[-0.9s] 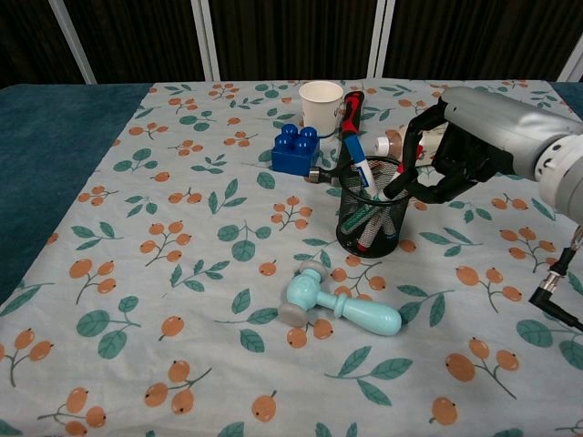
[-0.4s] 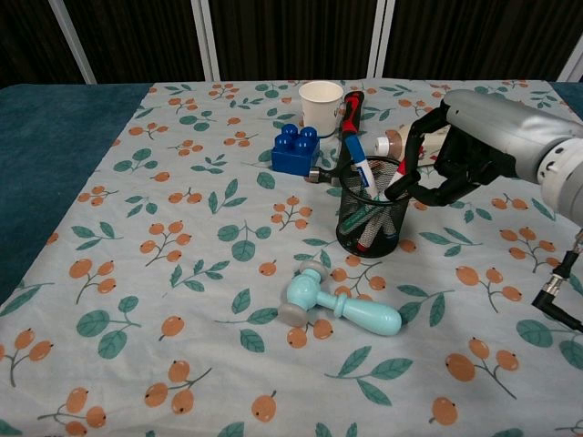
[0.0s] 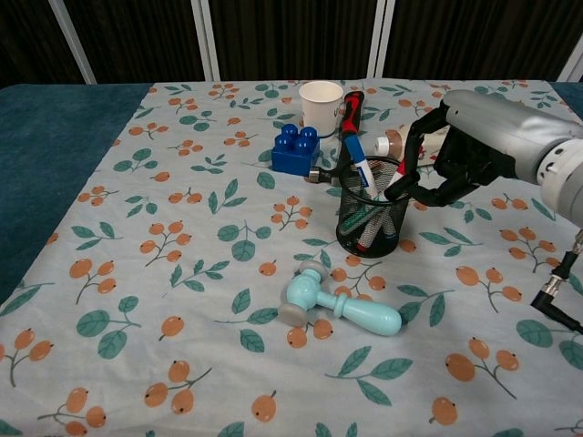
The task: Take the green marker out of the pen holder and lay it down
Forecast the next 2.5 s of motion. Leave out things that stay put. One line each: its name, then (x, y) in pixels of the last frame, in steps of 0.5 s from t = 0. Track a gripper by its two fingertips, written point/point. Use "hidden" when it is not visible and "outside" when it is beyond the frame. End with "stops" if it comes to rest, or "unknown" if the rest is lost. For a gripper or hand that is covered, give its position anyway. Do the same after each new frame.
green marker with black cap: (380, 203) (380, 203) (416, 137) (508, 102) (519, 189) (535, 266)
black robot gripper: (410, 175)/(410, 188) (410, 175)/(410, 188) (447, 93)/(449, 109) (549, 41)/(549, 59) (579, 69)/(560, 105) outside

